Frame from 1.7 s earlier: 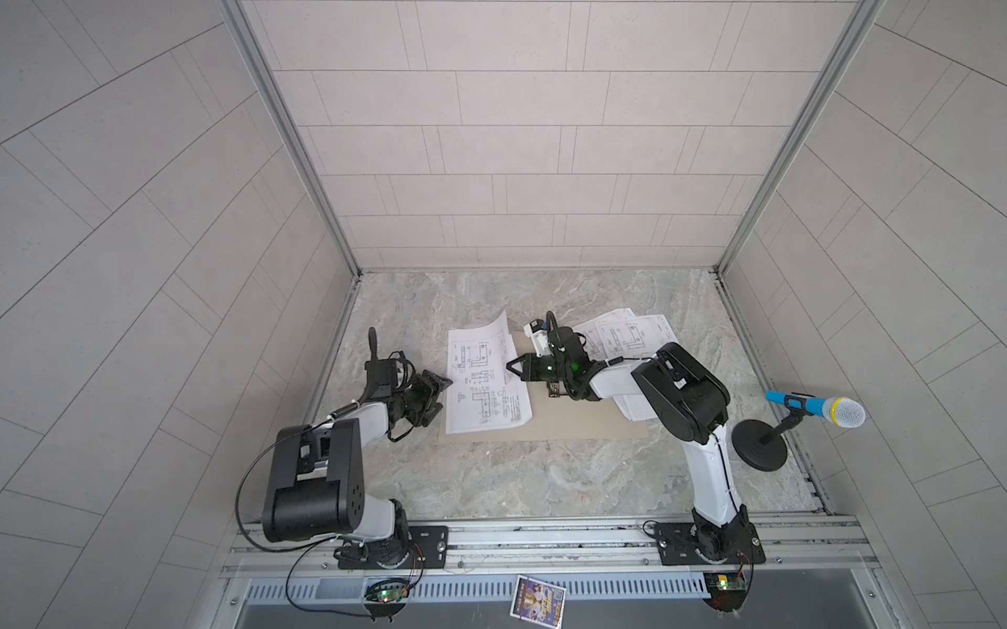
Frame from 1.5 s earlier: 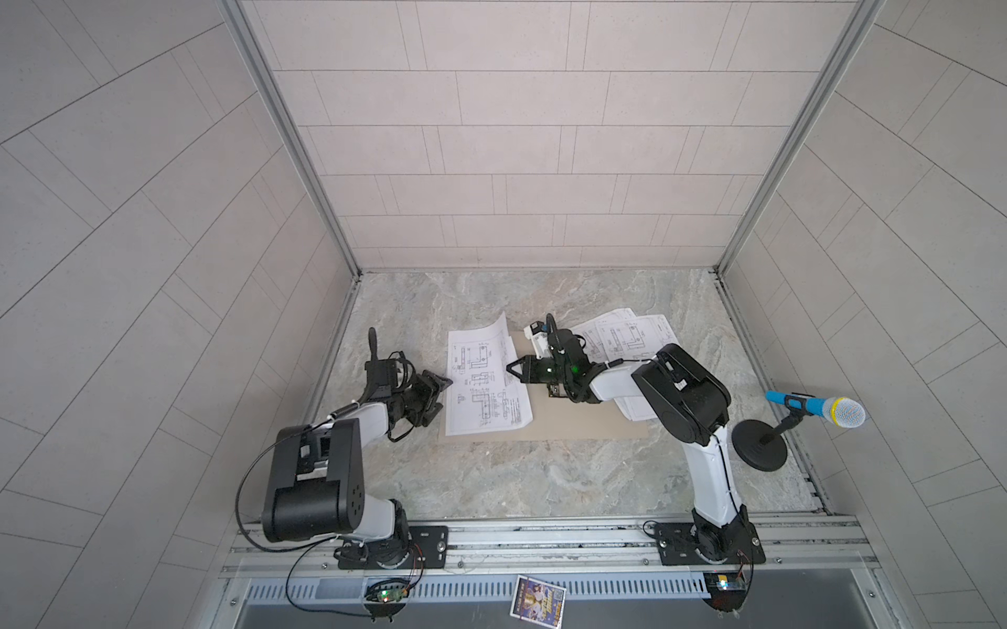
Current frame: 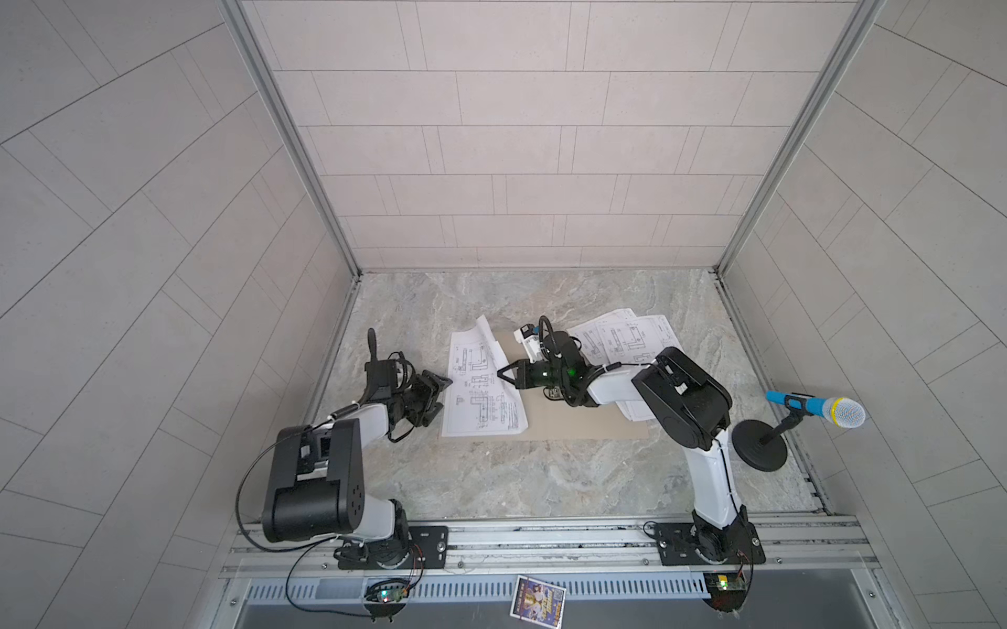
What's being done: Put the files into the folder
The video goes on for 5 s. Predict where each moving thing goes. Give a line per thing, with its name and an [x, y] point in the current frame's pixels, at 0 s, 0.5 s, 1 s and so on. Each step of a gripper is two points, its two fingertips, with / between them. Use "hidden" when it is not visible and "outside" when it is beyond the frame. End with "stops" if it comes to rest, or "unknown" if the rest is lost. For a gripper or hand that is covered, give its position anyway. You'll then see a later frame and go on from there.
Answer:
white sheet with technical drawings: [481, 381] [481, 382] [481, 384] [489, 382] [491, 383] [491, 384] [491, 384] [478, 390] [468, 395] stops
tan folder with metal clip: [546, 384] [546, 384] [546, 384] [546, 384] [546, 384] [546, 384] [546, 384] [533, 385] [523, 387] stops
stack of white printed papers: [631, 362] [631, 362] [631, 362] [632, 360] [634, 360] [634, 360] [634, 360] [620, 357] [609, 354] stops
left gripper: [452, 381]/[442, 407] [452, 381]/[442, 407] [452, 381]/[442, 407] [452, 381]/[442, 407] [449, 379]/[438, 406] [460, 366]/[453, 379] [483, 368]/[478, 375] [487, 370]/[482, 376] [496, 368]/[492, 373] [514, 367]/[511, 371] [521, 370]/[518, 373]
right gripper: [497, 371]/[497, 374] [501, 373]/[501, 376] [504, 374]/[504, 377] [508, 373]/[508, 376] [517, 360]/[518, 365] [549, 361]/[551, 365] [551, 368]/[552, 373] [534, 372]/[535, 377] [531, 371]/[532, 376] [544, 376]/[546, 380] [543, 389]/[545, 392]

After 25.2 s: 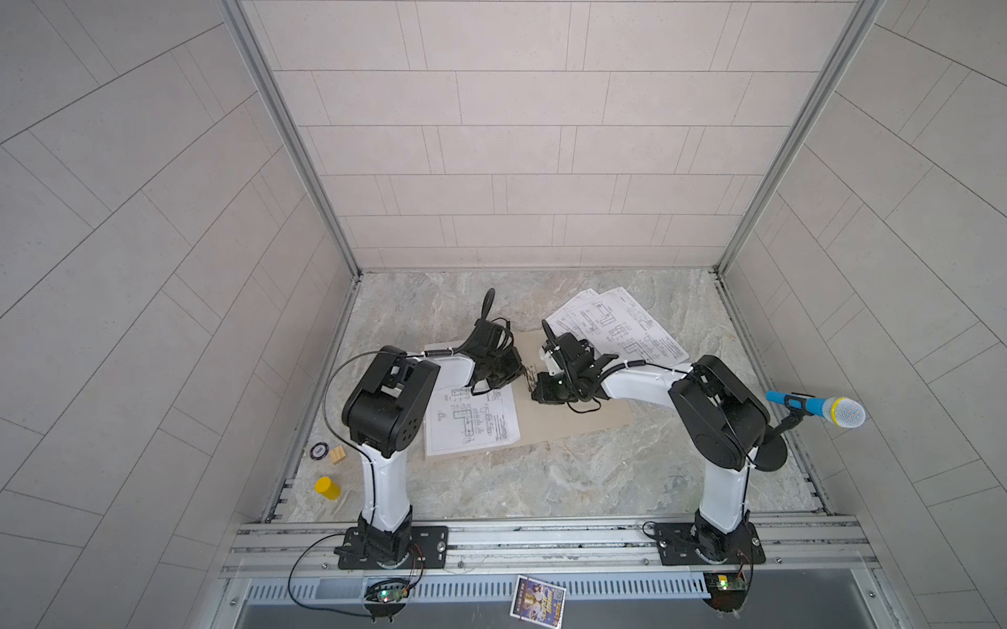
right gripper: [532, 393]/[533, 399] [532, 393]/[533, 398] [530, 393]/[532, 398] [532, 392]/[533, 396] [532, 388]/[533, 393] [534, 387]/[536, 392] [535, 387]/[537, 392] [538, 385]/[540, 390] [538, 382]/[540, 387] [532, 373]/[535, 377] [524, 360]/[527, 365]

